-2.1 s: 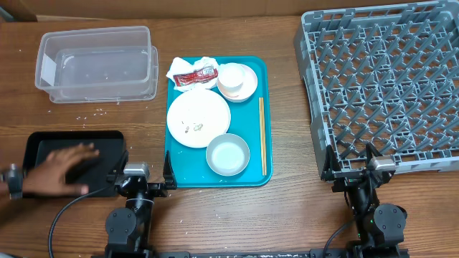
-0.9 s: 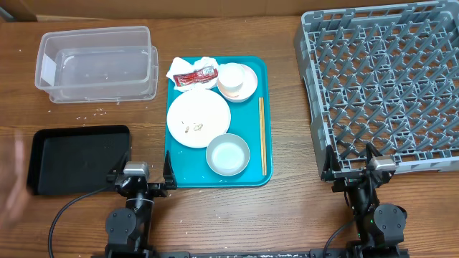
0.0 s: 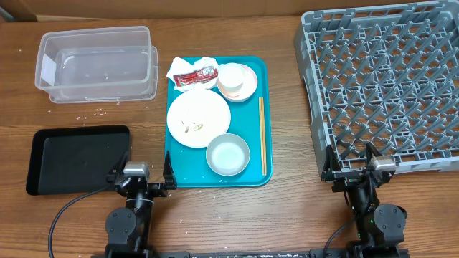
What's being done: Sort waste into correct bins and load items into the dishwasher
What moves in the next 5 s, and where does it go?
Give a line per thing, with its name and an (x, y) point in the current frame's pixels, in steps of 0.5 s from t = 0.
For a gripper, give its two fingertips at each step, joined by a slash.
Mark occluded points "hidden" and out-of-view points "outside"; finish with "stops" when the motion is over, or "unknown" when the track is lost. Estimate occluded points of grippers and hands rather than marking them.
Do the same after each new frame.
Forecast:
robot's left gripper: (128, 151)/(167, 151) (128, 151)/(167, 151) (128, 151)/(167, 151) (128, 151)/(167, 151) (128, 151)/(167, 151) (128, 151)/(167, 151) (127, 151)/(166, 151) (104, 144)/(153, 147) (87, 138)/(145, 141) (139, 71)/(184, 96) (164, 34)/(201, 57)

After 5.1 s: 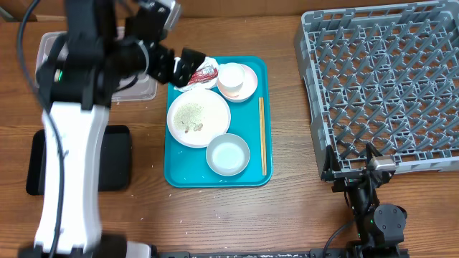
red wrapper: (195, 76) (195, 76) (195, 76) (195, 76) (195, 76) (195, 76) (195, 76) (195, 77) (193, 80) (196, 78) (177, 52)
robot's left gripper: (170, 36)/(205, 56) (181, 35)/(213, 50) (194, 56)/(208, 62) (197, 75)/(209, 80) (197, 74)/(209, 82) (198, 71)/(209, 79) (198, 70)/(210, 78) (200, 75)/(208, 80) (204, 77)/(204, 77) (207, 69)/(207, 69) (194, 29)/(194, 29)

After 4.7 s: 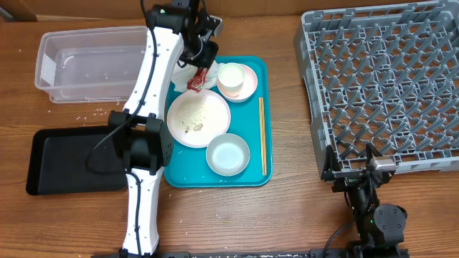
red wrapper: (199, 77) (162, 36) (127, 62) (106, 78) stops
crumpled white napkin: (189, 73) (189, 73) (189, 73) (189, 73) (189, 73) (189, 73) (189, 73) (189, 73) (189, 73) (193, 64) (170, 39)
robot's left gripper: (210, 60)/(210, 60) (152, 13)/(152, 13) (86, 37)/(101, 10) (134, 27)/(152, 14) (187, 29)/(214, 33) (178, 57)/(199, 62) (184, 62)/(204, 69) (187, 68)/(200, 73) (193, 71)/(194, 71) (193, 64)/(193, 64) (165, 23)/(165, 23)

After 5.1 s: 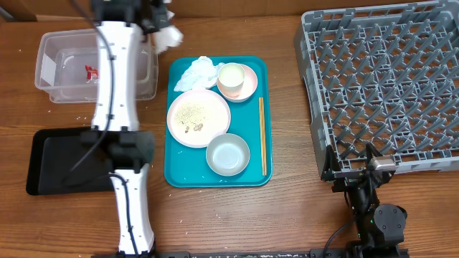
crumpled white napkin: (164, 33) (94, 63) (91, 71) stops
crumpled white napkin: (199, 75) (199, 75) (199, 75) (199, 75) (199, 75) (183, 65) (168, 55) (113, 50) (124, 62) (129, 65) (129, 65)
robot's left gripper: (148, 22)/(148, 22) (81, 47)/(100, 17) (142, 30)/(167, 19) (181, 52)/(203, 49) (192, 73)/(212, 72) (200, 77)/(200, 77) (161, 44)/(161, 44) (94, 38)/(94, 38) (94, 48)/(101, 33) (127, 37)/(138, 26) (119, 33)/(134, 25)

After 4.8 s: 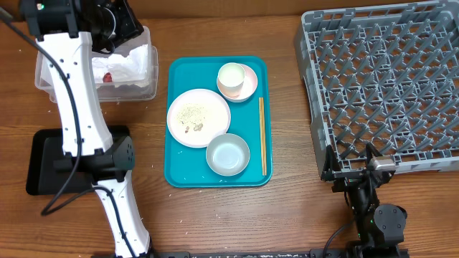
robot's left gripper: (129, 35)/(141, 28) (82, 43)/(120, 24) (41, 75)/(74, 50) (37, 79)/(68, 52) stops
robot's right gripper: (329, 146)/(365, 145) (330, 146)/(365, 145) (329, 146)/(365, 145) (329, 146)/(365, 145) (361, 136)/(402, 136) (410, 129)/outside (318, 9)/outside (265, 29)/(291, 30) (220, 63)/(254, 54) (201, 76)/(228, 64) (213, 88)/(229, 82)

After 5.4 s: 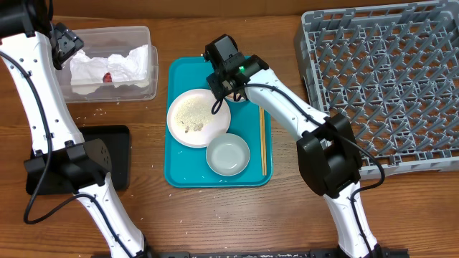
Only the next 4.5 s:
white cup: hidden hidden hidden (370, 29) (372, 34) (372, 39) (371, 45) (381, 55) stops
robot's right gripper: (219, 86)/(226, 83) (222, 83)/(222, 83) (313, 11)/(313, 11) (374, 24)/(374, 24) (378, 32)/(378, 33) (381, 32)/(381, 32) (385, 37)/(385, 41) (414, 44)/(414, 52) (368, 29)/(371, 32) (374, 46)/(374, 46)

